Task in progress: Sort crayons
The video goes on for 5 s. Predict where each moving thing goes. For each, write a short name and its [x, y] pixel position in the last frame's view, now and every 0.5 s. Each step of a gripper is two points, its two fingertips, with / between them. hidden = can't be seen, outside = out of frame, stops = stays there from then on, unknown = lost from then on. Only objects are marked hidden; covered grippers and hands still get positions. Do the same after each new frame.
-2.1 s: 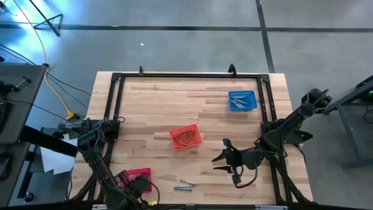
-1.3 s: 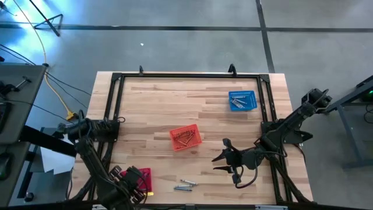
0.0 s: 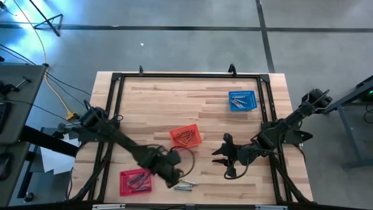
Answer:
pale lavender crayon: [189, 183] [189, 183] [189, 183] [189, 183] hidden hidden hidden hidden hidden [191, 134] [195, 135]
robot's left gripper: [171, 166]/[172, 170] [182, 176]/[183, 180] [185, 176]/[185, 180] [186, 178]/[185, 183] [186, 176]/[186, 177] [186, 174]/[186, 174] [188, 166]/[188, 166] [183, 145]/[183, 145] [185, 131]/[185, 131] [187, 133]/[187, 133] [187, 135]/[187, 135]
robot's right gripper: [212, 161]/[212, 155] [218, 170]/[218, 164] [220, 172]/[219, 167] [220, 172]/[219, 166] [220, 171]/[219, 166] [220, 172]/[220, 166] [224, 168]/[223, 162] [223, 145]/[223, 139] [220, 126]/[221, 121] [214, 134]/[214, 128] [217, 152]/[217, 145]

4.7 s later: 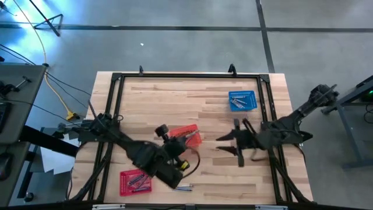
pale lavender crayon: [191, 134] [197, 135] [203, 139] [209, 143] [210, 143] [213, 136] [219, 122] [234, 101] [235, 100] stops
robot's left gripper: [186, 136]/[186, 136] [191, 138]/[191, 138] [201, 145]/[201, 145] [205, 144]/[205, 144] [209, 144]/[209, 144] [209, 144]/[209, 146] [207, 143]/[210, 148] [188, 140]/[193, 144] [188, 144]/[192, 149] [187, 144]/[191, 149] [183, 145]/[187, 150]
robot's right gripper: [216, 146]/[215, 140] [213, 152]/[213, 145] [209, 152]/[208, 143] [208, 148]/[207, 138] [207, 146]/[206, 140] [206, 143]/[206, 143] [215, 119]/[215, 119] [238, 96]/[238, 96] [240, 93]/[240, 93] [238, 98]/[240, 97] [241, 106]/[245, 103]

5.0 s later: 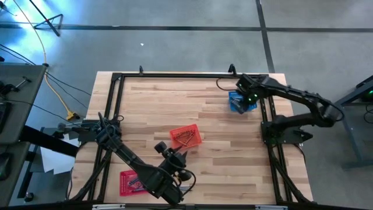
robot's left gripper: [183, 145]/[187, 150] [178, 148]/[182, 152] [177, 150]/[180, 155] [191, 172]/[194, 178] [190, 188]/[191, 195] [186, 188]/[187, 194] [187, 184]/[188, 190] [183, 182]/[185, 188] [182, 181]/[184, 187] [181, 180]/[183, 185] [182, 182]/[182, 183]
robot's right gripper: [241, 106]/[245, 103] [238, 112]/[241, 107] [235, 125]/[237, 120] [227, 162]/[226, 155] [228, 175]/[227, 168] [227, 178]/[226, 171] stops

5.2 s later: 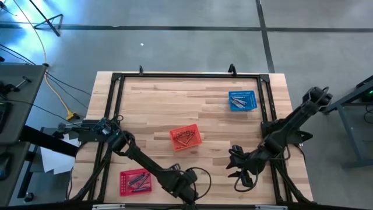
gray-brown crayon: hidden hidden [202, 148] [204, 144] [212, 151] [218, 151] [221, 152] [221, 152] [224, 131] [232, 116] [234, 101]
robot's left gripper: [186, 182]/[186, 182] [194, 172]/[194, 172] [202, 148]/[202, 148] [203, 141]/[203, 141] [213, 150]/[213, 150] [219, 149]/[219, 149] [221, 152]/[221, 152] [221, 153]/[221, 153] [214, 147]/[214, 147] [202, 158]/[202, 158] [199, 166]/[199, 166]
robot's right gripper: [229, 177]/[227, 170] [229, 162]/[228, 155] [225, 154]/[224, 145] [223, 154]/[222, 145] [216, 153]/[215, 144] [217, 155]/[214, 146] [216, 152]/[215, 151] [216, 152]/[216, 151] [219, 134]/[219, 134] [238, 109]/[238, 109] [239, 97]/[239, 97]

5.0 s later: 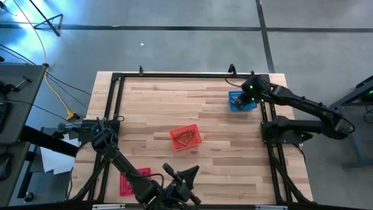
robot's left gripper: [199, 166]/[199, 166] [197, 166]/[197, 166] [197, 166]/[197, 166] [196, 168]/[196, 168] [198, 177]/[198, 177] [197, 191]/[197, 191] [187, 200]/[187, 201] [183, 199]/[184, 205] [182, 191]/[183, 197] [179, 187]/[180, 193] [179, 186]/[180, 191]
robot's right gripper: [239, 97]/[239, 97] [236, 95]/[236, 95] [236, 98]/[238, 97] [232, 101]/[235, 99] [228, 135]/[228, 130] [223, 162]/[223, 157] [222, 169]/[221, 163] stops

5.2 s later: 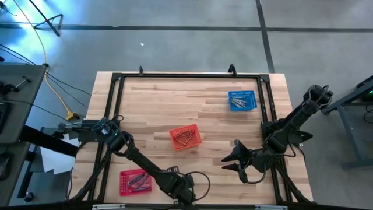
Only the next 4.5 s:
robot's left gripper: [180, 186]/[180, 188] [180, 187]/[180, 187] [174, 182]/[174, 182] [142, 187]/[142, 187] [129, 187]/[129, 187] [130, 184]/[130, 184] [132, 181]/[132, 181] [131, 181]/[134, 182] [158, 177]/[161, 179] [174, 160]/[176, 164]
robot's right gripper: [222, 168]/[222, 162] [223, 167]/[222, 162] [223, 167]/[222, 161] [222, 166]/[222, 160] [222, 165]/[222, 159] [222, 164]/[222, 158] [222, 164]/[221, 158] [221, 163]/[221, 157] [222, 162]/[222, 156] [229, 130]/[229, 125]

